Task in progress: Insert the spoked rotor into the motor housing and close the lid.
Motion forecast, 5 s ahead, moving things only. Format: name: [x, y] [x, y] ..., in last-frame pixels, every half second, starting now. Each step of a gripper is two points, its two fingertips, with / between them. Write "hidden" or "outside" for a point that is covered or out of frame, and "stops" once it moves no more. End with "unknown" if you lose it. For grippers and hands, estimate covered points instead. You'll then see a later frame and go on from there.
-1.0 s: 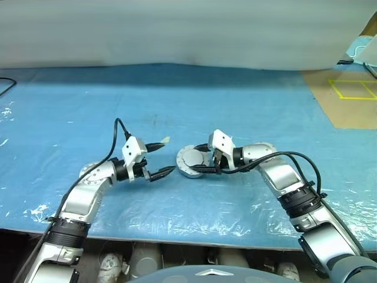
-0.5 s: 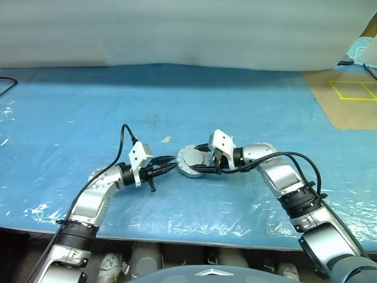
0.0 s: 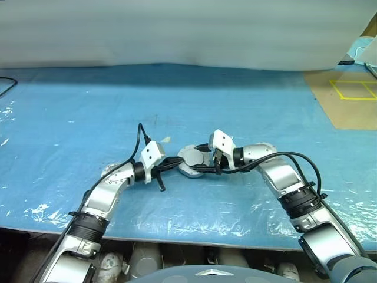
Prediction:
round gray motor housing with lid: [194, 161] [195, 163] [197, 163] [197, 163] [198, 163] [197, 163] [194, 159] [191, 157] [186, 150] [180, 135] [174, 120]
left gripper: [184, 160]/[181, 162] [185, 162]/[183, 164] [187, 162]/[185, 164] [188, 160]/[185, 163] [188, 160]/[185, 163] [187, 160]/[184, 163] [183, 160]/[181, 163] [184, 164]/[181, 166] [176, 158]/[174, 161] [168, 143]/[167, 147] [160, 127]/[160, 132]
right gripper: [190, 167]/[194, 148] [192, 169]/[197, 149] [198, 169]/[207, 148] [204, 160]/[214, 147] [207, 168]/[210, 169] [197, 166]/[201, 169] [203, 160]/[205, 163] [200, 157]/[202, 161] [195, 150]/[197, 154] [191, 135]/[193, 139] [186, 120]/[188, 125]

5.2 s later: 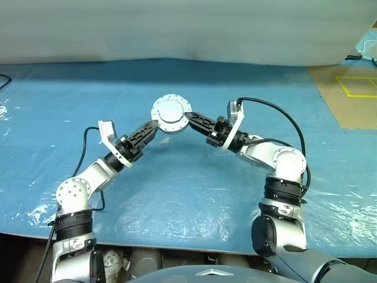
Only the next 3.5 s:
round gray motor housing with lid: [171, 114] [169, 118] [171, 119] [170, 113] [146, 103] [105, 102] [94, 118] [91, 119]
left gripper: [157, 121]/[157, 126] [174, 116]/[172, 122] [177, 112]/[176, 119] [176, 106]/[175, 114] [151, 95]/[151, 104] [110, 94]/[111, 104] [83, 108]/[84, 122] [34, 108]/[35, 129]

